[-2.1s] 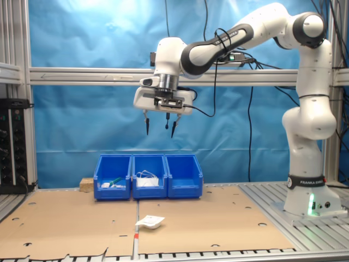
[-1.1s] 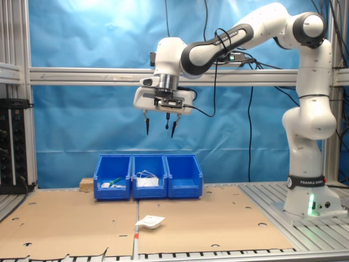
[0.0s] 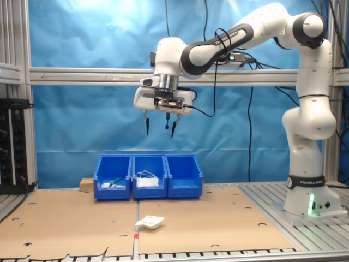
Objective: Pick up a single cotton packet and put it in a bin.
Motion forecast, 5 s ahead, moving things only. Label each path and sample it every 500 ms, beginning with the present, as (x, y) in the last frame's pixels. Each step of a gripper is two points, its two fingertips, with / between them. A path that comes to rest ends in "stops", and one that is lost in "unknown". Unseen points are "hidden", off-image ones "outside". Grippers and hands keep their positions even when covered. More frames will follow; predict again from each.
robot gripper: (148, 135)/(172, 138) (148, 135)/(172, 138) (148, 135)/(172, 138) (148, 135)/(172, 138) (148, 135)/(172, 138) (148, 138)/(172, 140) (150, 149)/(174, 150) (151, 164)/(176, 164) (151, 178)/(177, 177) (147, 189)/(172, 188) (137, 192)/(162, 191)

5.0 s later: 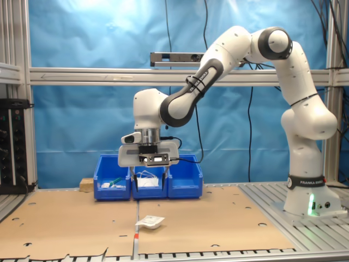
robot gripper: (137, 192)/(162, 191) (138, 200)/(163, 198) (139, 208)/(164, 205) (140, 216)/(164, 212) (140, 222)/(164, 218) (139, 225)/(163, 222) (138, 225)/(162, 222) (137, 225)/(161, 223) stops

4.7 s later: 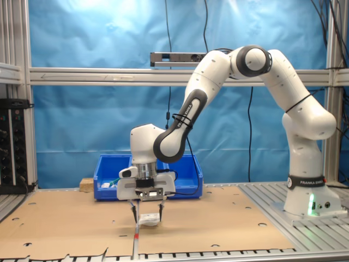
white cotton packet: (149, 219) (149, 219) (149, 219) (148, 219) (149, 219) (149, 219) (149, 219) (149, 216) (144, 195) (148, 174) (159, 160)
robot gripper: (136, 223)/(160, 222) (136, 223)/(160, 221) (136, 222)/(160, 221) (136, 222)/(160, 221) (140, 222)/(155, 221) (146, 221)/(150, 221) (146, 221)/(150, 221) (145, 218)/(149, 218) (141, 196)/(145, 197) (145, 175)/(149, 176) (156, 162)/(160, 162)

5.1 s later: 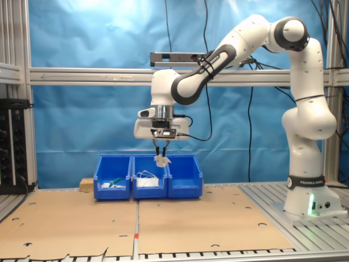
white cotton packet: (162, 160) (168, 159) (171, 155) (174, 154) (176, 152) (178, 151) (179, 151) (179, 151) (179, 151) (180, 179) (180, 182)
robot gripper: (159, 162)/(162, 163) (164, 160)/(169, 161) (167, 156)/(172, 157) (171, 154)/(175, 156) (174, 153)/(178, 154) (176, 152)/(180, 153) (177, 152)/(181, 153) (177, 152)/(181, 153) (177, 152)/(181, 153) (173, 152)/(184, 153) (171, 151)/(187, 153)

